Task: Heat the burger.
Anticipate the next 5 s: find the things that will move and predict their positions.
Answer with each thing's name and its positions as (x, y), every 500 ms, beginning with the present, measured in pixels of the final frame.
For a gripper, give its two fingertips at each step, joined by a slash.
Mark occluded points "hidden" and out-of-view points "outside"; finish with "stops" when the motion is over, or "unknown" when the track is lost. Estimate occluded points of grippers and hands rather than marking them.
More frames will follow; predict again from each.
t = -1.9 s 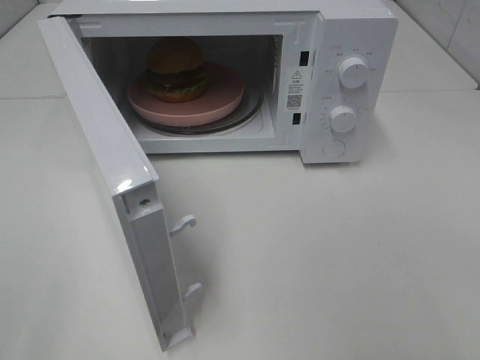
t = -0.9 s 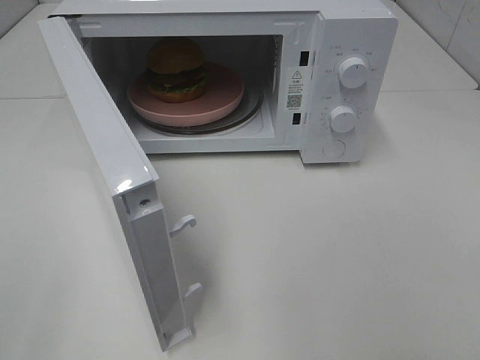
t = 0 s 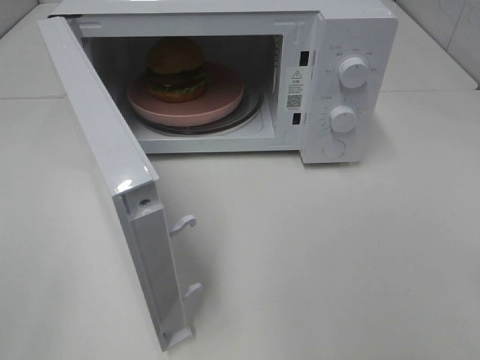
white microwave door: (111, 171) (111, 171) (111, 171) (111, 171) (111, 171) (111, 171) (111, 171) (111, 171) (113, 170) (122, 166) (141, 155)
left gripper: outside outside outside outside outside outside (5, 103)/(9, 112) (40, 124)/(43, 133) (74, 152)/(78, 161) (90, 160)/(94, 169) (113, 158)/(116, 166)

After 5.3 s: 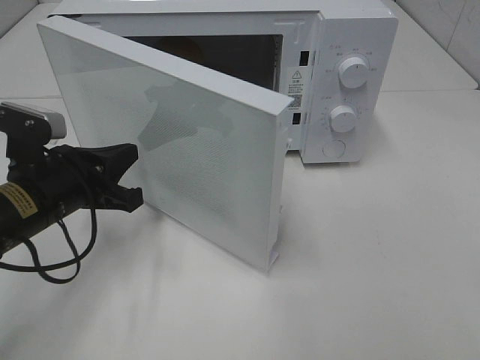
white microwave door: (161, 142) (182, 118) (188, 104) (190, 99) stops
left gripper: (132, 147)/(136, 155) (154, 119)/(158, 127) (156, 96)/(161, 103) (199, 97)/(204, 104) (238, 93)/(243, 99) (255, 84)/(260, 90) (248, 109)/(254, 114) (235, 189)/(244, 190) (168, 214)/(177, 210) outside outside

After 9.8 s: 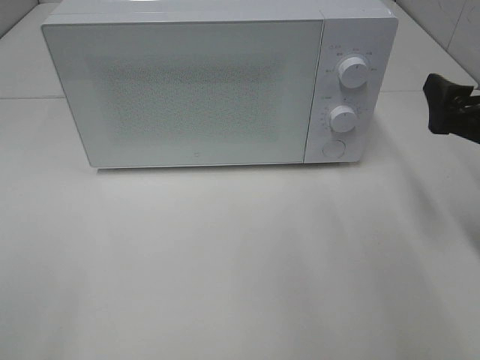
right gripper: (430, 79)/(478, 81) (373, 100)/(453, 102) (325, 124)/(397, 126) (309, 118)/(380, 120) (301, 111)/(369, 113) (302, 113)/(367, 116) (307, 116)/(366, 119) (321, 117)/(360, 119) (329, 116)/(356, 121) (334, 109)/(351, 129) (341, 105)/(340, 133)

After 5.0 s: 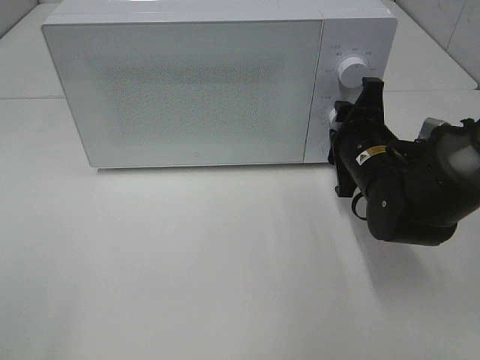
right gripper: (341, 105)/(340, 133) (343, 105)/(337, 133) (342, 105)/(334, 135) (340, 104)/(331, 137) (339, 103)/(327, 139) (346, 94)/(328, 137) (359, 95)/(337, 142) (382, 95)/(371, 147) (361, 69)/(379, 101) (341, 128)/(339, 138) (449, 157)/(451, 171)

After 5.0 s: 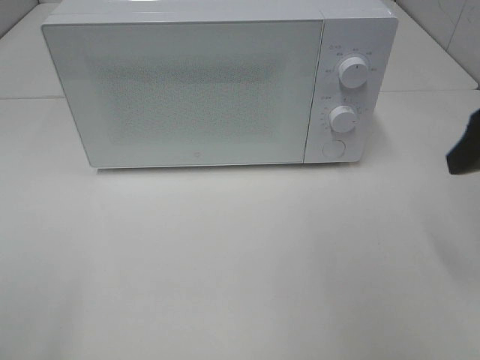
right gripper: (449, 157)/(451, 171) outside outside outside outside outside outside outside outside outside (454, 154)/(459, 146)

